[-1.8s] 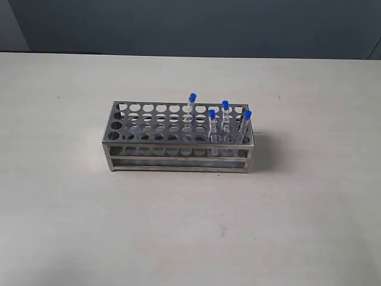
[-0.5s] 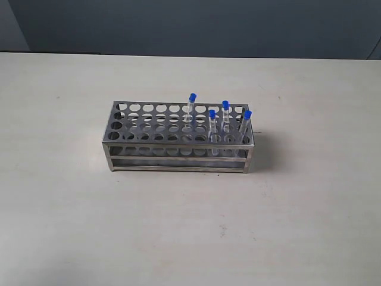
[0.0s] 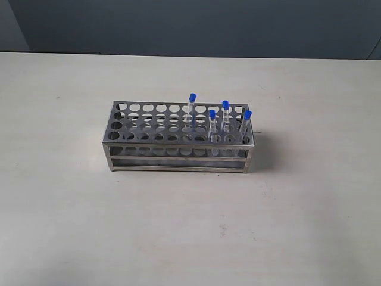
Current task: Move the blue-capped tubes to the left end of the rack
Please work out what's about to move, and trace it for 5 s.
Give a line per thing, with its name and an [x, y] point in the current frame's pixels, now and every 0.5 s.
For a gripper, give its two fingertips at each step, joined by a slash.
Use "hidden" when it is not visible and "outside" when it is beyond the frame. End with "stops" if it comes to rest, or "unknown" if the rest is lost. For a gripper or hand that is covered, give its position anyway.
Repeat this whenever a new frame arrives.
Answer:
blue-capped clear tube: [243, 131] [243, 131] [243, 131] [243, 131] [243, 131] [246, 120] [194, 110] [141, 100] [120, 102] [120, 92] [122, 95]
robot's right gripper: outside outside [249, 81]/[256, 78] [229, 106]/[254, 97] [235, 125]/[244, 121] [241, 108]/[248, 105] [221, 56]/[229, 52] [111, 80]/[117, 75] [110, 94]/[116, 89] [107, 83]/[113, 78] [109, 82]/[114, 77]

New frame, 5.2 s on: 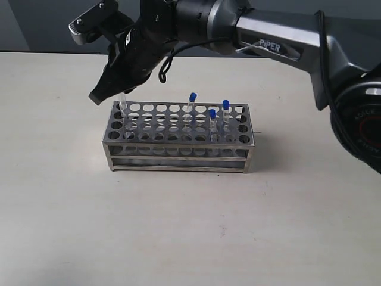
blue-capped clear tube: [123, 104] [122, 113] stops
blue-capped clear tube: [214, 132] [214, 132] [214, 132] [214, 132] [214, 132] [214, 132] [214, 131] [214, 124] [202, 87] [136, 83] [120, 102]
robot's right gripper: [111, 92]/[117, 87] [109, 104]/[115, 100] [102, 108]/[120, 94] [142, 81]/[161, 67] [209, 87]/[229, 77] [197, 105]/[218, 98] [202, 120]/[212, 117] [204, 118]/[210, 115] [190, 74]/[197, 70] [124, 70]/[131, 65] [108, 88]/[115, 84]

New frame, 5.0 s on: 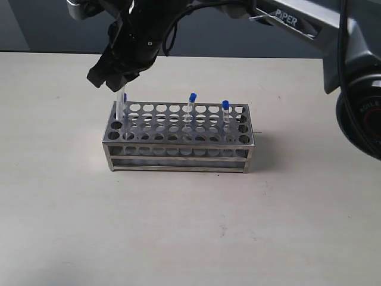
blue-capped clear tube: [120, 102] [120, 107] [119, 112] [119, 116] stops
blue-capped clear tube: [190, 112] [190, 112] [190, 112] [190, 112] [190, 112] [190, 112] [189, 113] [188, 114] [188, 111] [159, 100] [125, 96]
robot's right gripper: [108, 88]/[115, 84] [108, 95]/[114, 91] [108, 106]/[114, 102] [99, 104]/[109, 98] [102, 97]/[119, 86] [157, 68]/[174, 54] [177, 99]/[194, 89] [180, 111]/[195, 102] [185, 104]/[190, 101] [185, 69]/[191, 65] [115, 87]/[121, 82]

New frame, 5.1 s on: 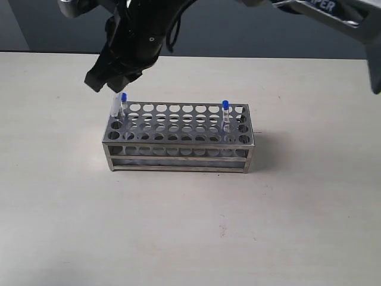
blue-capped clear tube: [117, 99] [120, 110] [118, 117] [119, 119] [121, 120] [122, 120] [121, 116] [119, 113] [117, 120] [117, 128] [118, 130]
robot's right gripper: [109, 89]/[115, 83] [111, 103]/[117, 98] [110, 114]/[116, 109] [98, 129]/[116, 115] [107, 118]/[118, 109] [116, 119]/[126, 111] [118, 115]/[124, 110] [113, 109]/[119, 104] [101, 112]/[107, 107] [103, 123]/[108, 118] [95, 133]/[117, 116]

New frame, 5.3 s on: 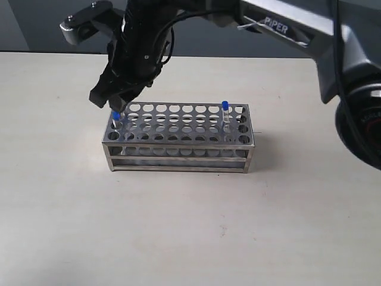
blue-capped clear tube: [226, 121] [226, 121] [226, 121] [226, 121] [226, 122] [193, 121] [138, 119] [117, 124] [116, 132] [115, 136] [115, 135]
robot's right gripper: [109, 113]/[127, 98] [170, 66]/[189, 50] [226, 97]/[246, 85] [211, 104]/[231, 94] [213, 122]/[227, 114] [218, 80]/[226, 77] [105, 87]/[113, 81] [107, 114]/[113, 109] [107, 127]/[114, 122] [102, 131]/[116, 121] [102, 122]/[118, 111]

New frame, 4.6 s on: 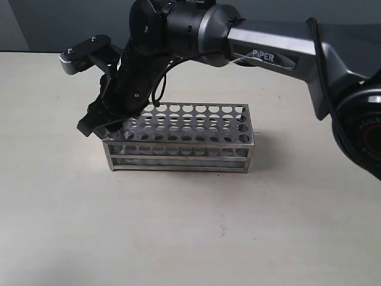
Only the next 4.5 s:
robot's right gripper: [97, 136]/[118, 121] [104, 107]/[116, 99] [146, 12]/[155, 5] outside outside outside outside stops

